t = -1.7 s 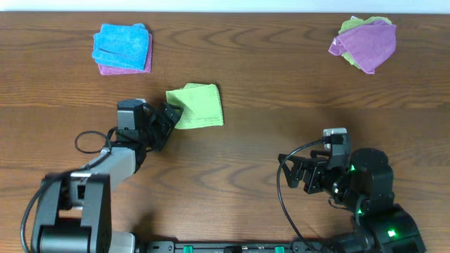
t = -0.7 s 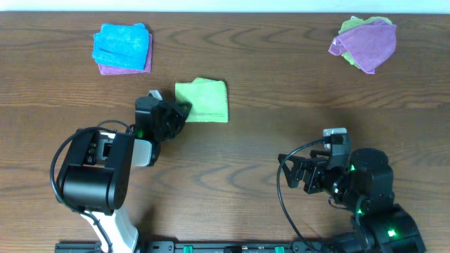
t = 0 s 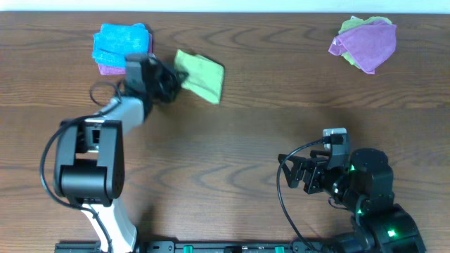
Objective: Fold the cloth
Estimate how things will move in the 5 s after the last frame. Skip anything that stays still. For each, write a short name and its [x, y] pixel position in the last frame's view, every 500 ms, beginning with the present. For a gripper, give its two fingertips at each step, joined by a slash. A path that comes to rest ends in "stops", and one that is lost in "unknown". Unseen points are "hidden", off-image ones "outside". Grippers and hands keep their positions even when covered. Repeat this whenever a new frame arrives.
folded green cloth: [200, 75] [173, 50] [145, 25] [139, 22] [134, 27] [129, 32] [126, 36] stops
robot's left gripper: [184, 69]/[185, 69] [141, 17]/[142, 16] [129, 10]/[130, 10] [130, 15]/[130, 14] [120, 26]/[120, 25] [107, 37]/[112, 30] [86, 48]/[106, 27] [69, 45]/[93, 24] [85, 36]/[109, 15] [81, 38]/[110, 20] [62, 55]/[103, 43]

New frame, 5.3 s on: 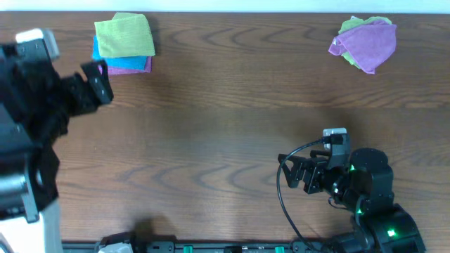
robot's left gripper: [60, 73]/[106, 64] [76, 129]/[120, 123] [101, 160]/[141, 159] [111, 173]/[148, 173] [110, 177]/[146, 175] [118, 180]/[153, 182] stops
robot's right gripper: [279, 156]/[309, 153] [279, 156]/[309, 153] [279, 157]/[309, 153] [279, 157]/[309, 153] [279, 157]/[309, 153] [279, 157]/[309, 153] [279, 157]/[309, 153] [297, 159]/[331, 159] [315, 171]/[351, 172] [312, 176]/[347, 175] [312, 176]/[348, 175]

